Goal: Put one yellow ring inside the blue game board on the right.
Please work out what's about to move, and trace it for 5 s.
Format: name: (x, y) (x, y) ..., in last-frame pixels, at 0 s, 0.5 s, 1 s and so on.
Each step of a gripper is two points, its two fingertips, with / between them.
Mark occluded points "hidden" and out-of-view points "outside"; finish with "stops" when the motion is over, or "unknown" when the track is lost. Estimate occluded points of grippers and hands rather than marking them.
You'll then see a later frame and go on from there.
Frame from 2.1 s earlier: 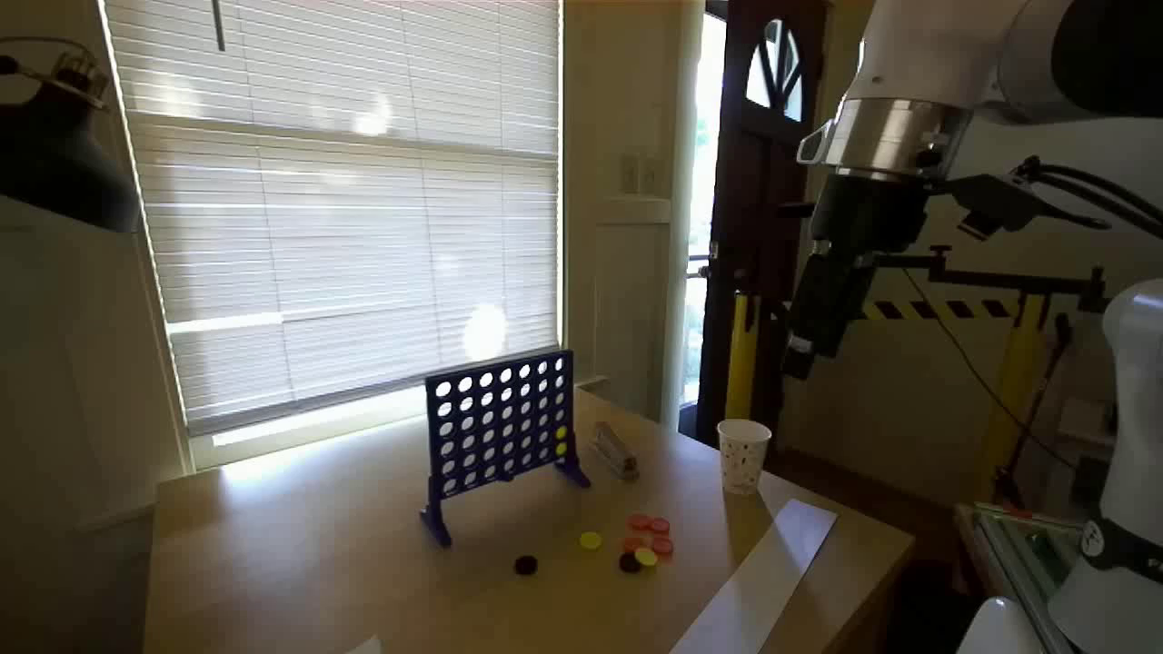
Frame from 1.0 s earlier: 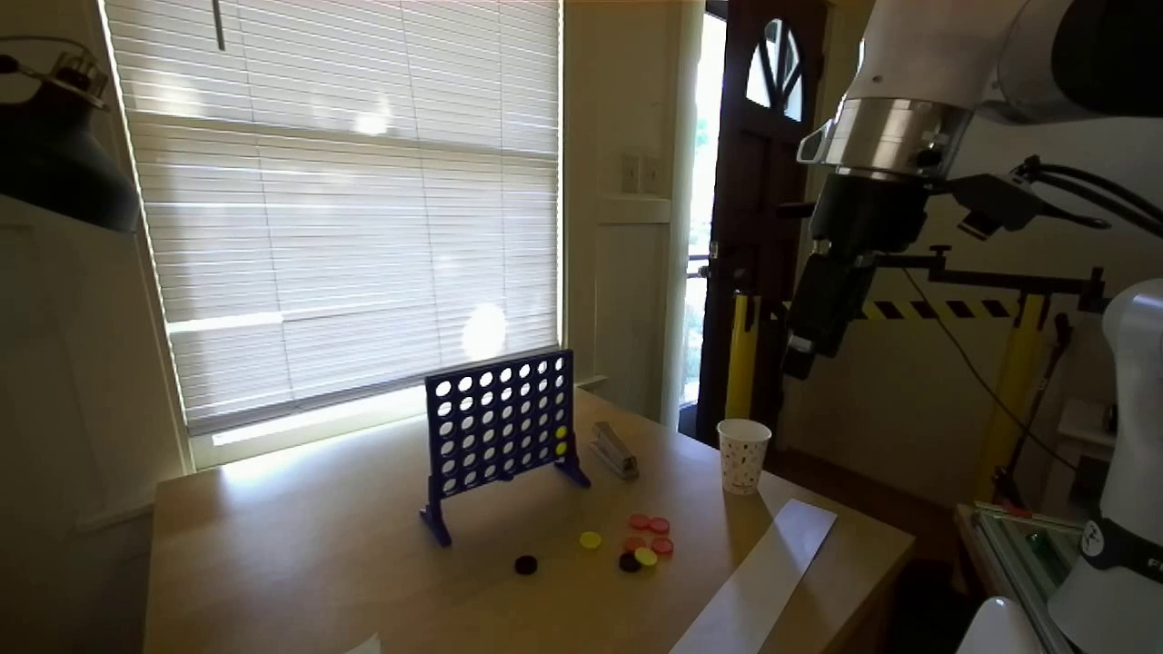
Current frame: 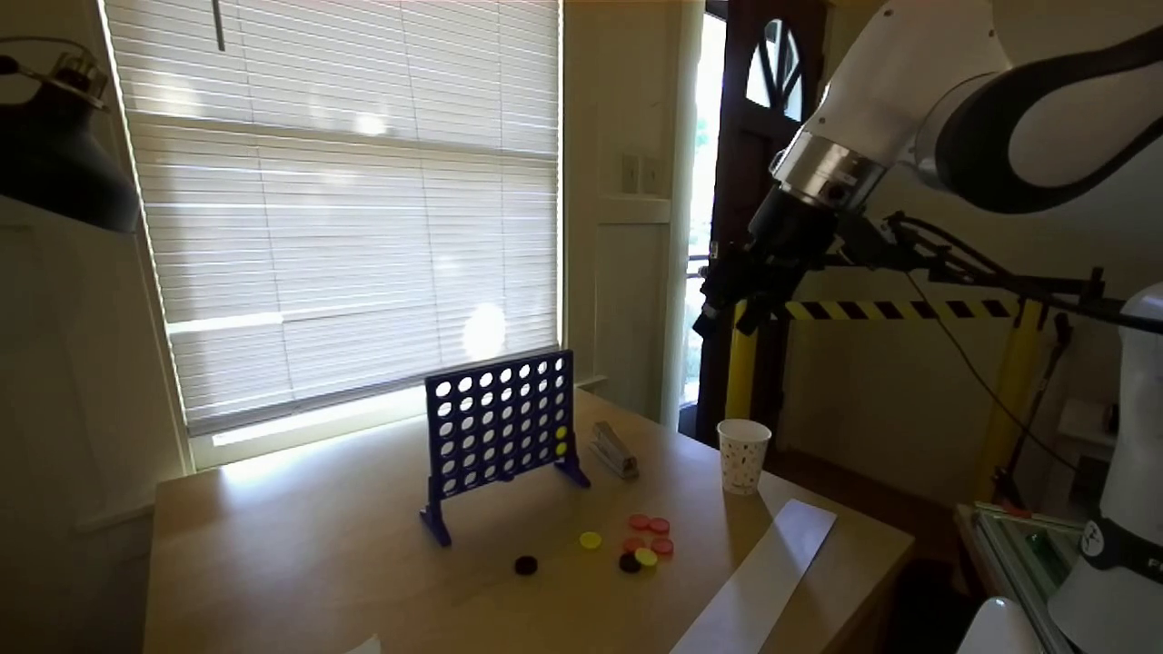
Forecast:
gripper: (739, 329)/(699, 332) (727, 360)/(692, 370) (713, 373)/(683, 387) (709, 376)/(680, 388) (682, 394)/(660, 409) (684, 434)/(668, 453) (665, 453)/(651, 479) (648, 469)/(634, 498) (650, 471)/(634, 499) (643, 483)/(625, 510) (624, 495)/(605, 523)

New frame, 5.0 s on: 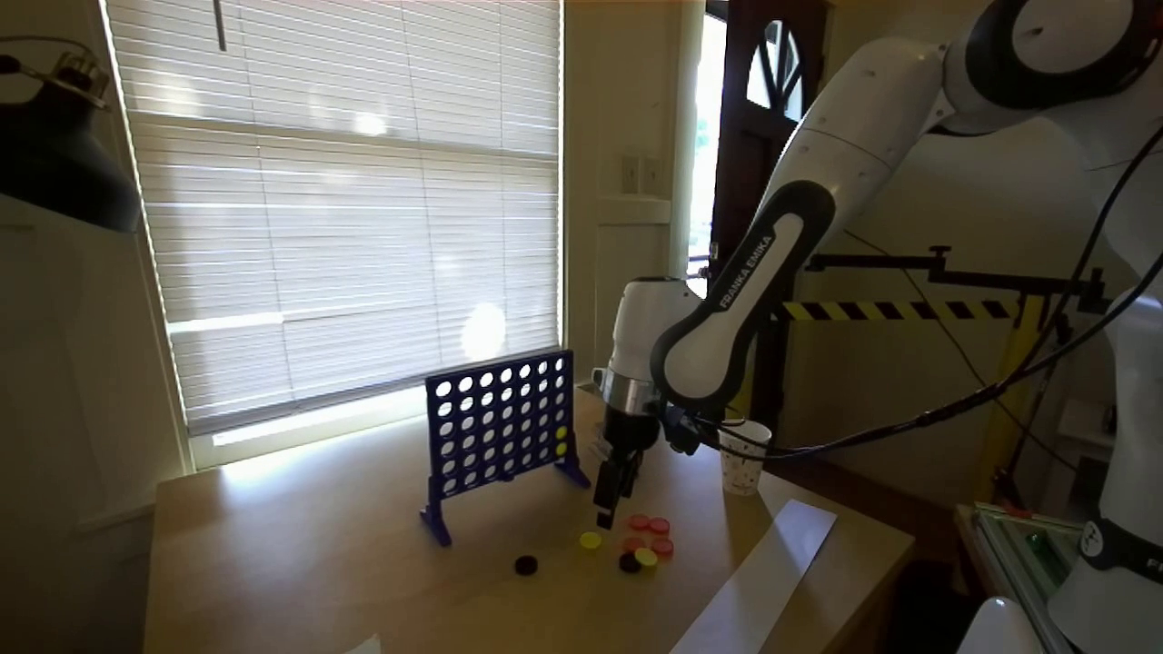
gripper: (624, 495)/(605, 523) (607, 501)/(588, 530) (598, 513)/(579, 542) (597, 517)/(577, 547) (593, 518)/(574, 548) (586, 529)/(574, 547) (580, 535)/(575, 542) (588, 527)/(573, 551) (595, 524)/(576, 555) (592, 532)/(580, 552) (590, 535)/(580, 551)

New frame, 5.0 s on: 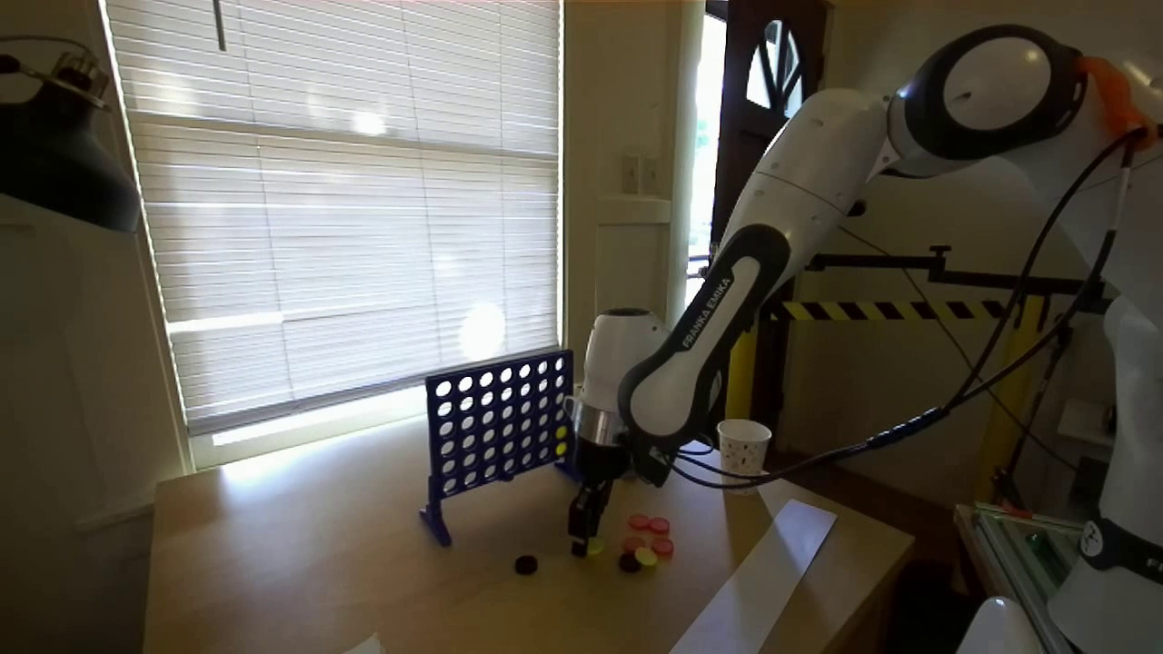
yellow game disc: (592, 545) (592, 545) (592, 545) (586, 539) (581, 496) (591, 433) (598, 397) (597, 386) (597, 378) (594, 367) (589, 355)
gripper: (590, 535)/(580, 551) (594, 529)/(578, 557) (589, 535)/(582, 547) (585, 537)/(578, 549) (573, 486)/(566, 497) (594, 421)/(587, 430) (602, 382)/(594, 390) (601, 380)/(593, 389) (603, 368)/(595, 376) (598, 358)/(590, 366) (591, 341)/(583, 350)

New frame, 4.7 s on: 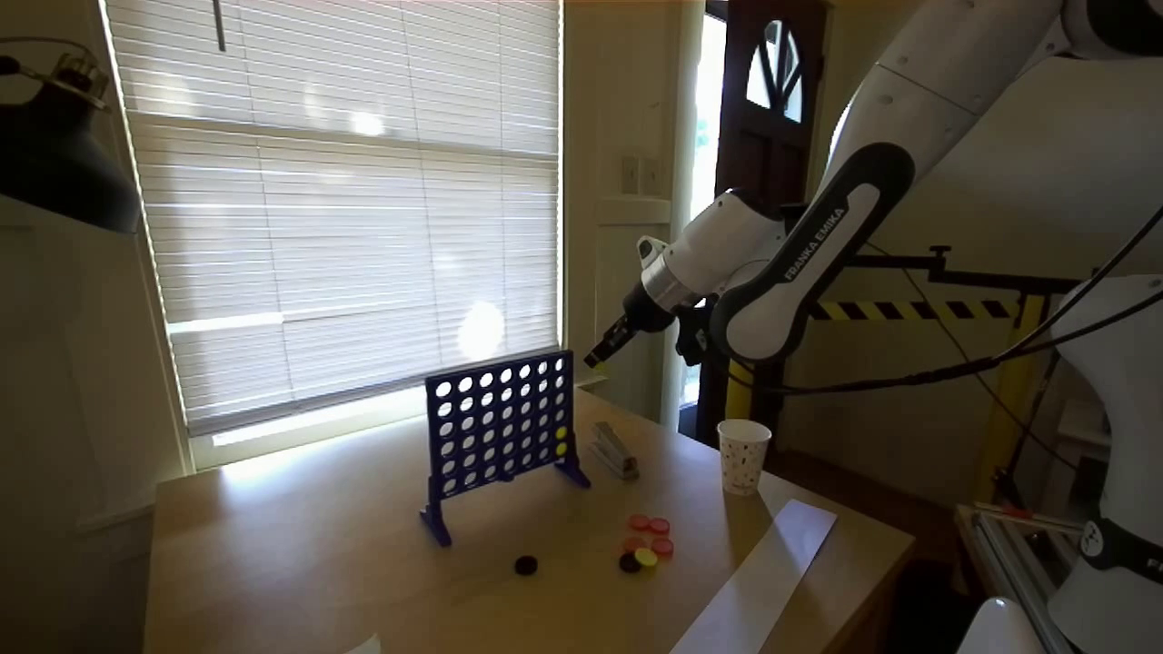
yellow game disc: (592, 363) (587, 351) (581, 338) stops
gripper: (596, 353)/(588, 362) (589, 337)/(581, 346) (583, 325)/(574, 334) stops

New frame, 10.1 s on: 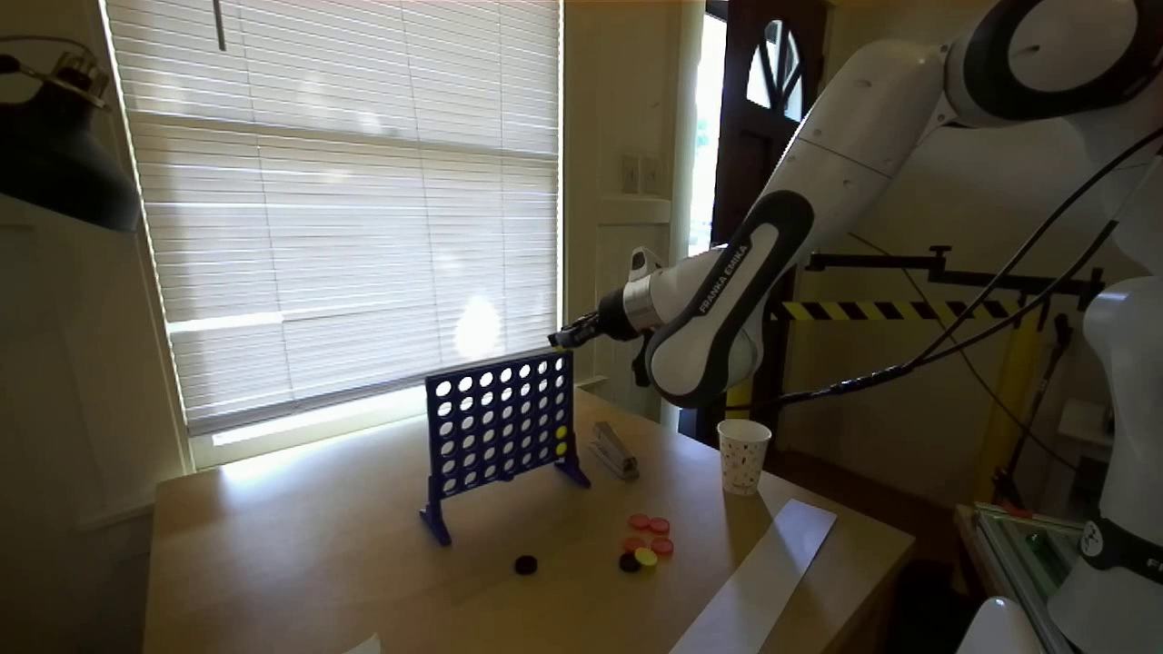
yellow game disc: (560, 347) (560, 347) (559, 348) (558, 348) (558, 349) (558, 349) (558, 350) (558, 351) (558, 351) (558, 352) (561, 416)

